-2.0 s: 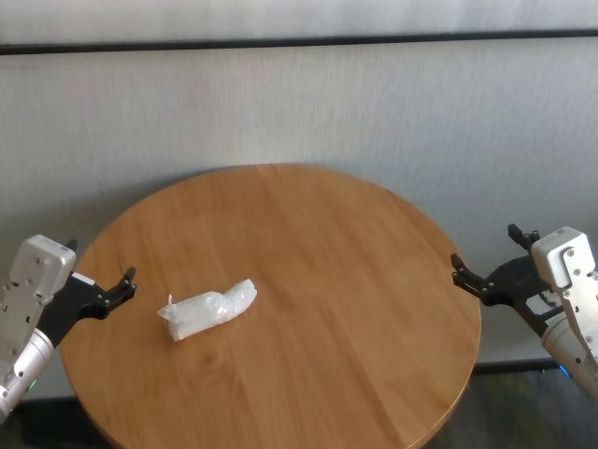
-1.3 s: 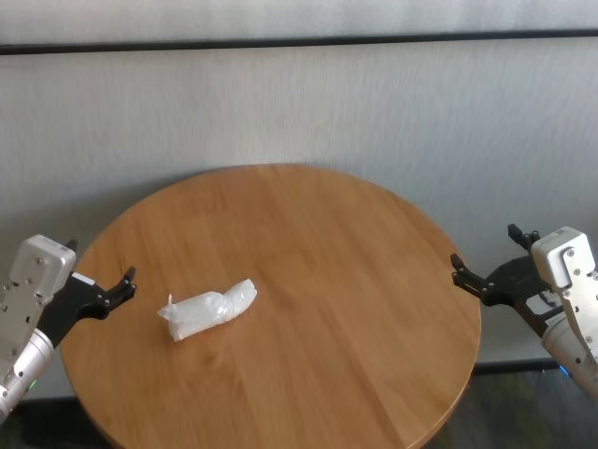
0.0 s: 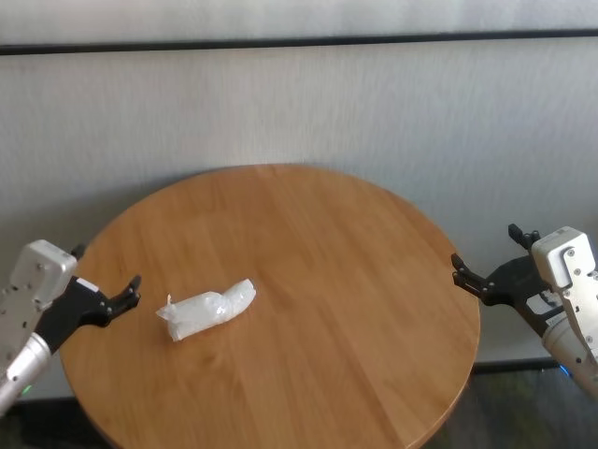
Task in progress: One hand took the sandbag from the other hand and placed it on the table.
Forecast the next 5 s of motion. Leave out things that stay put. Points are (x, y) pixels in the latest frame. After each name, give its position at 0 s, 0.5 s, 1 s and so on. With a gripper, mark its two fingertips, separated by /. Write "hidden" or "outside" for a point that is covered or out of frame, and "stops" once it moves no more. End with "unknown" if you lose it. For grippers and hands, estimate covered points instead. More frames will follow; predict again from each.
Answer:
white plastic sandbag: (207, 310) (207, 310) (207, 310) (207, 310) (207, 310) (208, 309) (209, 308) (210, 308) (228, 271) (250, 225) (270, 191)
robot's left gripper: (84, 238)/(135, 271) (127, 256)/(162, 302) (156, 278)/(182, 326) (169, 281)/(194, 326) (183, 285)/(206, 329) (190, 287)/(213, 329) (190, 285)/(213, 326) (191, 287)/(212, 324) (194, 290)/(210, 318) (215, 249)/(233, 272) (252, 191)/(274, 214)

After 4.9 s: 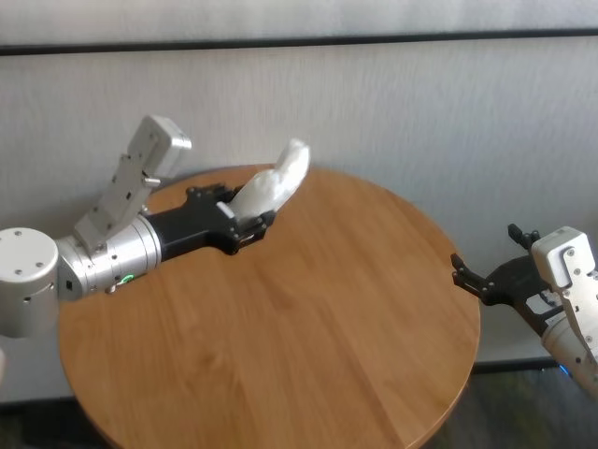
white plastic sandbag: (268, 189) (276, 198) (285, 207) (291, 214) stops
robot's left gripper: (244, 198)/(266, 220) (270, 197)/(292, 222) (271, 206)/(292, 231) stops
robot's right gripper: (451, 256)/(503, 230) (451, 257)/(503, 230) (451, 257)/(503, 230) (423, 234)/(473, 207) (356, 185)/(399, 163) (333, 159)/(364, 153) (323, 167)/(347, 169) (302, 180)/(323, 184) (286, 183)/(307, 188) (287, 183)/(305, 187) (292, 183)/(302, 186)

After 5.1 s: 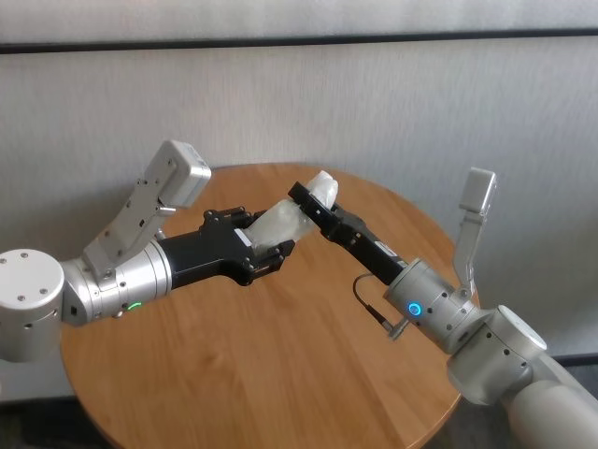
white plastic sandbag: (291, 217) (291, 217) (292, 217) (293, 218) (294, 218) (297, 218) (301, 218) (355, 224) (409, 241) (423, 252) (415, 258)
robot's left gripper: (270, 206)/(291, 231) (270, 206)/(291, 232) (271, 208)/(292, 233) (272, 210)/(293, 236) (271, 209)/(294, 237) (268, 205)/(298, 243) (264, 202)/(300, 247) (263, 201)/(300, 247) (263, 201)/(299, 246) (250, 196)/(289, 239) (240, 194)/(280, 235)
robot's right gripper: (293, 184)/(302, 186) (295, 184)/(303, 186) (298, 183)/(306, 184) (300, 182)/(308, 184) (301, 181)/(309, 183) (302, 181)/(309, 183) (312, 180)/(320, 180) (360, 182)/(371, 181) (406, 197)/(417, 197) (422, 206)/(434, 205) (415, 212)/(427, 211)

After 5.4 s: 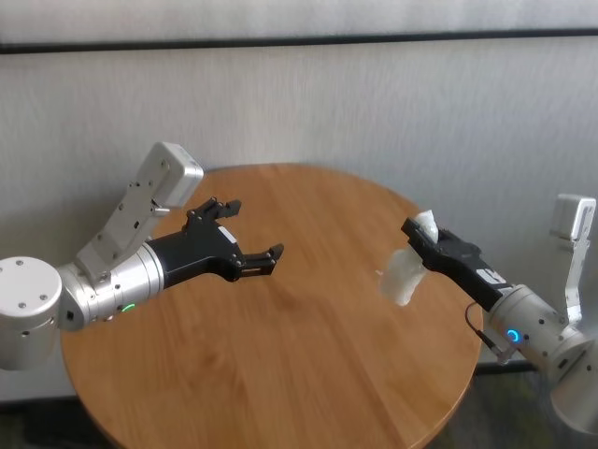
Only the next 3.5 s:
white plastic sandbag: (408, 263) (431, 277) (428, 283) (414, 276) (399, 267) (391, 262) stops
robot's right gripper: (414, 219)/(425, 219) (426, 229)/(438, 230) (426, 234)/(438, 235) (422, 233)/(442, 233) (417, 230)/(448, 231) (408, 207)/(448, 200) (394, 189)/(438, 172) (390, 189)/(434, 170)

